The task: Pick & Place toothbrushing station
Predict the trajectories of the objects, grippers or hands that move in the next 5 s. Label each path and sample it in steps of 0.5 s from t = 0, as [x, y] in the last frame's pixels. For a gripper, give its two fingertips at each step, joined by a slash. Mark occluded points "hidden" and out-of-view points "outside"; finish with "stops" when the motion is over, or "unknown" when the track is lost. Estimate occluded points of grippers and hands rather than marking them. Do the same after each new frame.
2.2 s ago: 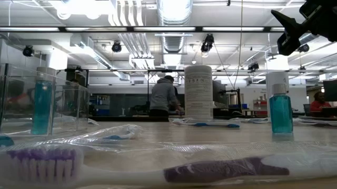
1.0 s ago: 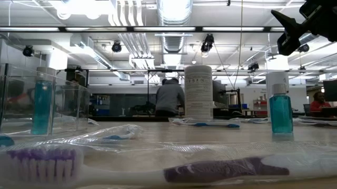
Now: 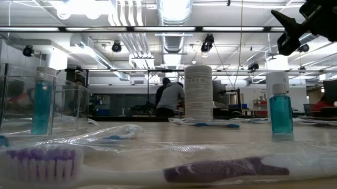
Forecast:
blue mouthwash bottle: [1, 141] hidden hidden [1, 17] [3, 42] [12, 41] [19, 52] [28, 68] [44, 105] stops
robot's left gripper: outside outside outside outside outside outside [4, 28]/outside [15, 45]/[10, 40] [11, 45]/[4, 38] [47, 33]/[44, 24] outside

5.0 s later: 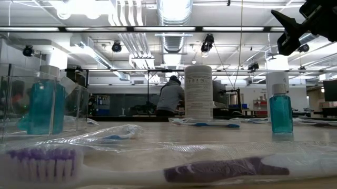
robot's left gripper: outside outside outside outside outside stops
robot's right gripper: outside/[272, 11] outside/[272, 11] outside/[272, 11] outside/[275, 3] outside [277, 7]/[271, 23] outside/[249, 11] outside outside outside/[256, 15] [279, 40]/[266, 53]

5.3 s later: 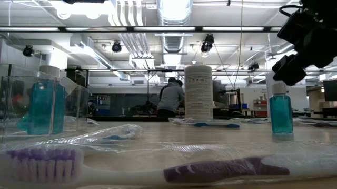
blue mouthwash bottle: [281, 109] [280, 109] [280, 109] [280, 109] [280, 109] [280, 109] [229, 73] [178, 37] [127, 2] [134, 2] [140, 3]
robot's right gripper: [288, 68]/[275, 79] [284, 83]/[273, 89] [279, 80]/[268, 87] [278, 96]/[267, 101] [273, 94]/[265, 98] [270, 95]/[266, 97] [239, 27]/[235, 31] outside outside outside outside

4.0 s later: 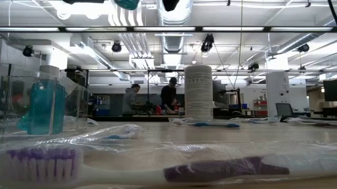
clear plastic organizer: [44, 103] [44, 103] [44, 103] [44, 103] [45, 102] [51, 102] [80, 101] [115, 103] [131, 104] stops
blue mouthwash bottle: [47, 101] [47, 101] [47, 101] [47, 101] [50, 101] [68, 101] [103, 100] [133, 101] [147, 102] stops
blue mouthwash bottle: [46, 104] [46, 104] [46, 104] [46, 104] [50, 104] [66, 105] [96, 107] [125, 108] [139, 108] stops
blue mouthwash bottle: [127, 2] [134, 2] [140, 3] [146, 4] [146, 5] [146, 5] [148, 5] [151, 6] [153, 9] [152, 11] [151, 16]
wrapped blue toothbrush: [84, 140] [84, 140] [84, 140] [84, 140] [84, 140] [84, 140] [97, 142] [119, 144] [131, 145] stops
robot's left gripper: [104, 1]/outside [104, 2]/outside [104, 2]/outside [48, 53]/[38, 45] [28, 91]/[12, 81] [42, 99]/[27, 89] [69, 112]/[59, 104] [109, 108]/[105, 103] [122, 94]/[119, 88] [117, 32]/[111, 21] [106, 20]/[101, 11]
robot's right gripper: outside outside outside outside outside outside outside outside outside outside outside/[150, 3]

